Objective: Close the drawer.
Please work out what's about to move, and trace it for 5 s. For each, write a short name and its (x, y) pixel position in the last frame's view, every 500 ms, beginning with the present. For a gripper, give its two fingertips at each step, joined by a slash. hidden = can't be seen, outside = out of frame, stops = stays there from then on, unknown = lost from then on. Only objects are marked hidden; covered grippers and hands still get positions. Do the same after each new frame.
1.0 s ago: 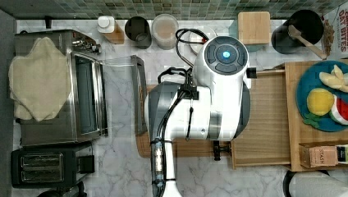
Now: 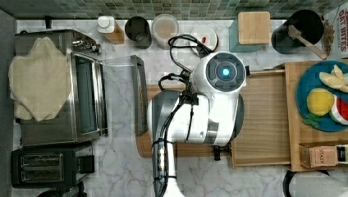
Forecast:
wooden drawer with black handle: (257, 118) (257, 118) (257, 118) (257, 118) (257, 118) (257, 118) (257, 118) (264, 118) (285, 116) (302, 116) (312, 115)
gripper: (199, 87)/(195, 84) (191, 102)/(187, 100) (187, 111)/(183, 111) (189, 119)/(184, 120) (194, 116)/(190, 116) (202, 119)/(198, 119) (212, 113)/(208, 113) (218, 113)/(214, 114) (241, 108)/(237, 109) (270, 109)/(266, 109) (270, 109)/(266, 109)

